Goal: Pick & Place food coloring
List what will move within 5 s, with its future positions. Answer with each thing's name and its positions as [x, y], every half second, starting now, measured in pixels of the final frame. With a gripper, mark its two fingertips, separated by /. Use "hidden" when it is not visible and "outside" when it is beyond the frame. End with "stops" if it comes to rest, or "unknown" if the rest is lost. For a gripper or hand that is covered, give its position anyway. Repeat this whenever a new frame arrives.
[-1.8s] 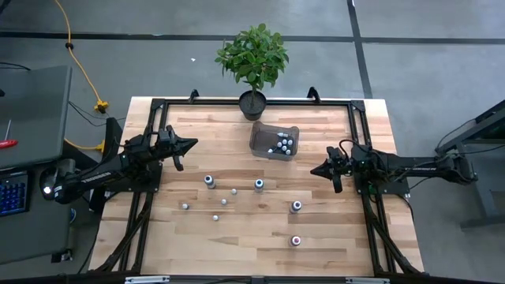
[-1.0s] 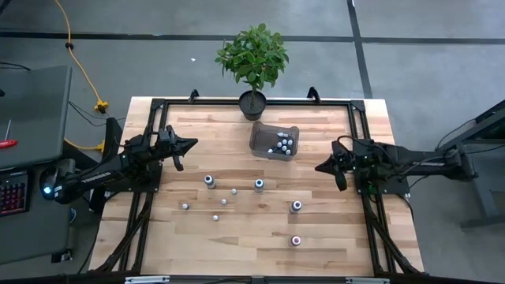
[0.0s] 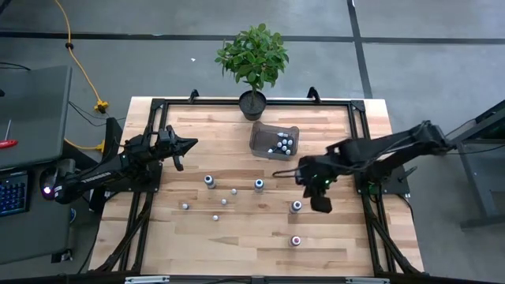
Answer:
blue food coloring bottle: [295, 207] [295, 207] [295, 207] [295, 207] hidden hidden hidden [290, 202] [282, 181] [267, 156] [258, 141]
robot's right gripper: [304, 198]/[304, 198] [298, 207]/[298, 199] [298, 211]/[297, 200] [295, 210]/[296, 199] [295, 210]/[296, 199] [296, 210]/[296, 201] [296, 209]/[297, 203] [294, 202]/[294, 196] [286, 183]/[287, 177] [273, 155]/[275, 149] [262, 140]/[263, 134]

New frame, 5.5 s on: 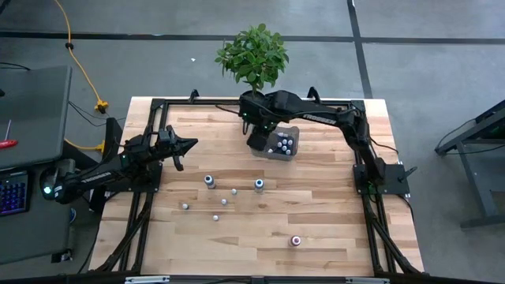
robot's right gripper: [260, 132]/[263, 127] [257, 132]/[261, 128] [256, 135]/[260, 131] [256, 127]/[260, 123] [256, 126]/[261, 123] [258, 126]/[264, 120] [261, 129]/[267, 122] [281, 158]/[286, 148] [298, 203]/[303, 193] [289, 228]/[295, 220] [298, 237]/[302, 228]

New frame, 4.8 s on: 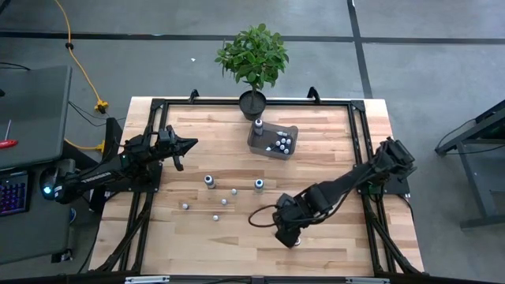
red food coloring bottle: [295, 241] [295, 241] [295, 241] [295, 241] [295, 241] [295, 241] [295, 241] hidden hidden hidden [286, 207]
robot's right gripper: [290, 232]/[296, 223] [304, 242]/[305, 231] [311, 246]/[307, 234] [302, 249]/[299, 237] [298, 246]/[296, 234] [297, 247]/[295, 236] [297, 246]/[295, 235] [297, 247]/[295, 235] [296, 245]/[295, 236] [293, 243]/[293, 236] [291, 229]/[291, 222]

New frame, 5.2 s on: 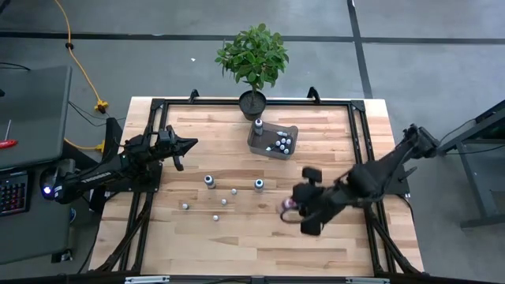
red food coloring bottle: [286, 207] hidden hidden hidden hidden hidden [255, 139] [255, 139] [255, 139] hidden hidden
robot's right gripper: [289, 208]/[289, 201] [277, 155]/[280, 148] [260, 137]/[264, 132] [255, 133]/[259, 128] [254, 133]/[259, 129] [254, 133]/[259, 131] [254, 132]/[259, 131] [255, 131]/[261, 129] [253, 133]/[259, 130] stops

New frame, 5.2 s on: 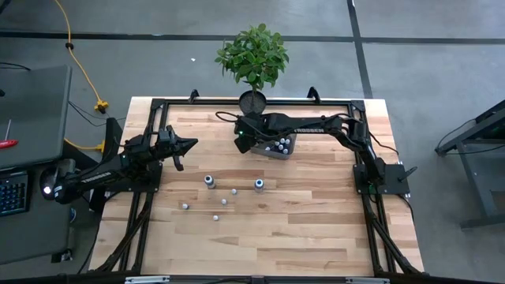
robot's right gripper: [251, 137]/[257, 133] [252, 132]/[262, 127] [257, 132]/[266, 125] [283, 145]/[290, 139] [310, 139]/[311, 139] [314, 143]/[314, 143] [318, 151]/[318, 151] [322, 154]/[322, 153] [323, 159]/[323, 159] [320, 163]/[319, 163] [317, 171]/[317, 171]

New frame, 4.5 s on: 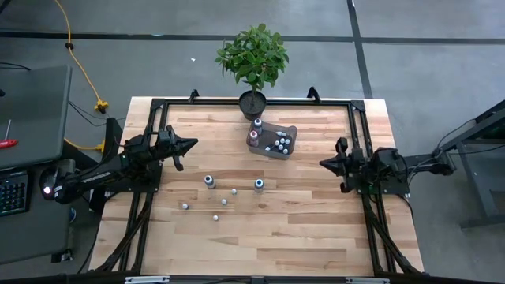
robot's left gripper: [198, 141]/[198, 141] [198, 141]/[198, 141] [198, 141]/[198, 141] [198, 141]/[198, 141] [198, 141]/[198, 141] [197, 139]/[197, 139] [199, 148]/[199, 148] [193, 144]/[193, 144] [195, 140]/[195, 140] [180, 159]/[180, 159] [184, 182]/[184, 182]

